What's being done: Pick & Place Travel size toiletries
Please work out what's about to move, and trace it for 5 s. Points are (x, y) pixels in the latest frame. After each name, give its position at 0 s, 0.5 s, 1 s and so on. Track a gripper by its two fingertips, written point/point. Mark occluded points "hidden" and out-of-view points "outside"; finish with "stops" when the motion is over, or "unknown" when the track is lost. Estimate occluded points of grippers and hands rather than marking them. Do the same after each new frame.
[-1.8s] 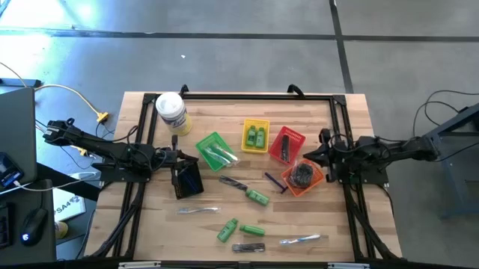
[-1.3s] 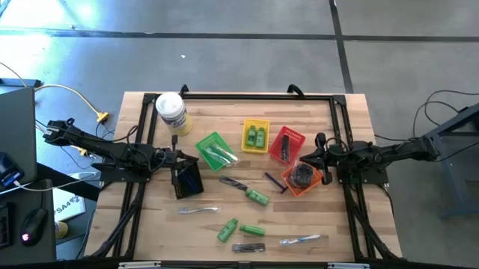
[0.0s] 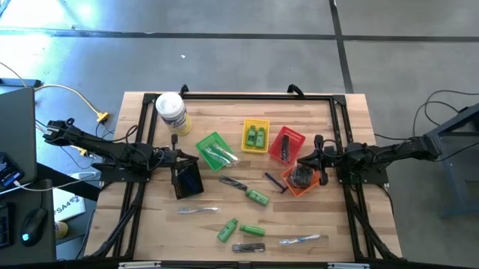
small green bottle: (257, 197) (257, 197) (257, 197) (257, 197) (257, 197) (257, 197) (257, 197) hidden hidden (258, 176) (285, 156)
robot's right gripper: (297, 161)/(297, 161) (297, 161)/(297, 161) (297, 164)/(297, 164) (287, 162)/(287, 162) (265, 178)/(265, 178) (254, 194)/(255, 186) (253, 199)/(255, 187) (255, 203)/(257, 192) (255, 200)/(255, 195) (253, 180)/(252, 174) (284, 160)/(283, 154)

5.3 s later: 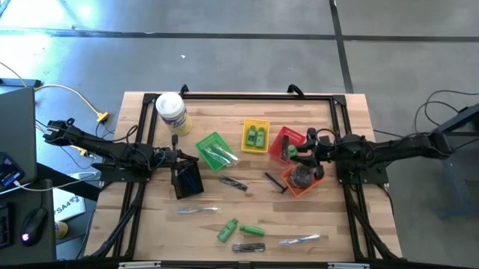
small green bottle: (293, 154) (293, 151) (277, 138) (259, 125) (256, 128) (255, 132) stops
robot's right gripper: (291, 157)/(290, 151) (291, 154)/(290, 148) (271, 137)/(273, 133) (256, 126)/(259, 124) (249, 131)/(253, 129) (251, 134)/(255, 132) (248, 133)/(254, 130) (253, 128)/(254, 124) (295, 140)/(295, 140) (304, 150)/(304, 150) (302, 155)/(302, 155)

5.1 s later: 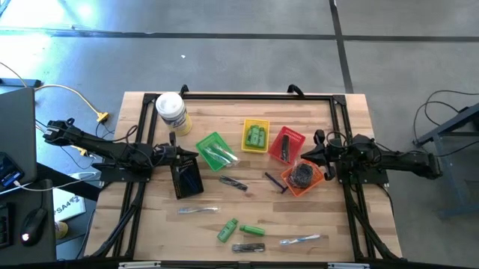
robot's left gripper: (199, 154)/(199, 154) (198, 155)/(198, 155) (198, 155)/(198, 155) (198, 155)/(198, 155) (199, 156)/(199, 157) (204, 168)/(204, 168) (212, 200)/(212, 201) (211, 204)/(209, 216) (208, 204)/(206, 216) (205, 208)/(205, 210) (209, 216)/(209, 216)

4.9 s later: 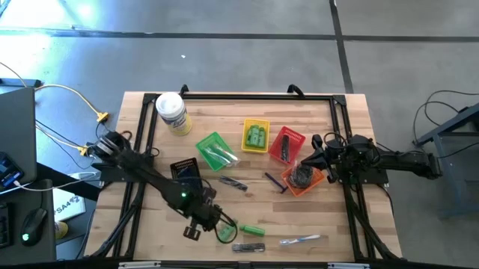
wrapped gray toothbrush: (201, 212) (197, 204) (182, 181) (179, 176) (177, 174) (174, 152) (189, 146) (205, 149) (212, 151) (214, 153) (215, 153)
robot's left gripper: (209, 218)/(209, 218) (208, 198)/(207, 199) (194, 178)/(193, 179) (190, 173)/(189, 174) (186, 170)/(186, 171) (187, 148)/(187, 149) (201, 143)/(201, 143) (221, 151)/(220, 151) (225, 155)/(225, 155) (223, 158)/(222, 158) (223, 158)/(222, 159)

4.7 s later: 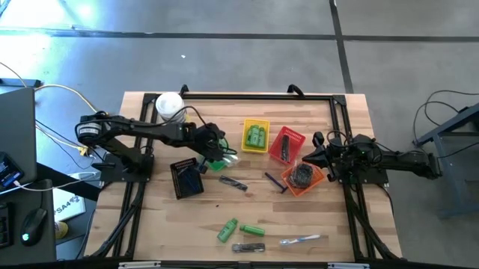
robot's left gripper: (223, 158)/(223, 159) (223, 156)/(222, 158) (223, 148)/(220, 157) (211, 144)/(210, 152) (198, 142)/(198, 142) (199, 149)/(199, 149) (199, 151)/(199, 151) (199, 148)/(199, 148) (199, 152)/(199, 152) stops

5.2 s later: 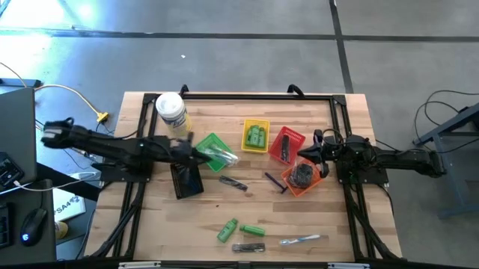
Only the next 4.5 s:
dark blue razor: (276, 183) (276, 183) (276, 183) (276, 183) (276, 183) (276, 183) (276, 183) (276, 182) (266, 178) (239, 161)
robot's left gripper: (212, 159)/(212, 159) (255, 175)/(255, 175) (273, 181)/(271, 188) (274, 173)/(270, 186) (276, 174)/(271, 186) (276, 174)/(272, 187) (274, 177)/(272, 183) (272, 180)/(271, 182) (263, 178)/(262, 179) (219, 152)/(219, 153)
robot's right gripper: (297, 153)/(297, 153) (298, 155)/(298, 155) (299, 159)/(299, 159) (299, 160)/(299, 160) (299, 159)/(299, 159) (299, 159)/(299, 159) (300, 160)/(299, 160) (300, 161)/(300, 161) stops

